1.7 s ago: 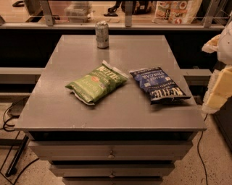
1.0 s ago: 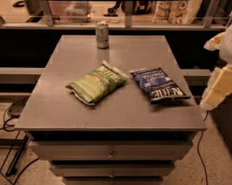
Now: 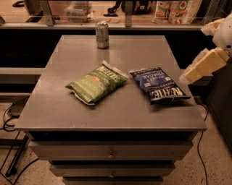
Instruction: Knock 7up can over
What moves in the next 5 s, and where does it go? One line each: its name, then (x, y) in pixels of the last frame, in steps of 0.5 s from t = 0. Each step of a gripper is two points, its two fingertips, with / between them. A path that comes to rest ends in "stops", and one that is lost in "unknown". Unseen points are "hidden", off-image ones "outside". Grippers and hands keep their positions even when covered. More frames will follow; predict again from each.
robot gripper: (182, 81)/(202, 30) (173, 80)/(195, 31) (156, 73)/(180, 30) (135, 63)/(160, 28) (114, 53)/(141, 26) (110, 52)/(137, 26) (103, 51)/(128, 26) (96, 48)/(120, 26) (91, 46)/(112, 26) (86, 44)/(107, 26) (85, 41)/(103, 26)

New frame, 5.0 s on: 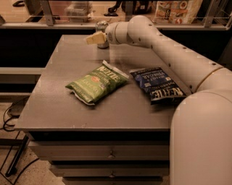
silver 7up can: (102, 35) (102, 35) (101, 35) (99, 34) (103, 31) (105, 35) (105, 36) (105, 35) (107, 32) (108, 31) (109, 30)
robot gripper: (85, 41)/(103, 26) (84, 39)/(101, 26) (87, 36)/(97, 28) (90, 34)/(94, 30) (94, 33)/(98, 28) (97, 37)/(100, 32) (97, 38)/(100, 33) (96, 36)/(100, 32) (97, 34)/(101, 30) (99, 34)/(102, 29) (100, 33)/(103, 29)

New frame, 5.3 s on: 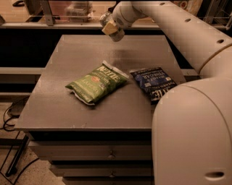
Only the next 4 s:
silver 7up can: (112, 26) (117, 23) (121, 23) (117, 28) (117, 31) (116, 34) (116, 39) (117, 43) (117, 47)
robot gripper: (103, 32)/(107, 27) (108, 31)/(111, 25) (113, 31)/(116, 26) (109, 35)/(112, 30) (109, 38)/(112, 33) (109, 42)/(112, 36) (111, 47)/(113, 41) (111, 51)/(114, 45) (112, 54)/(115, 48)

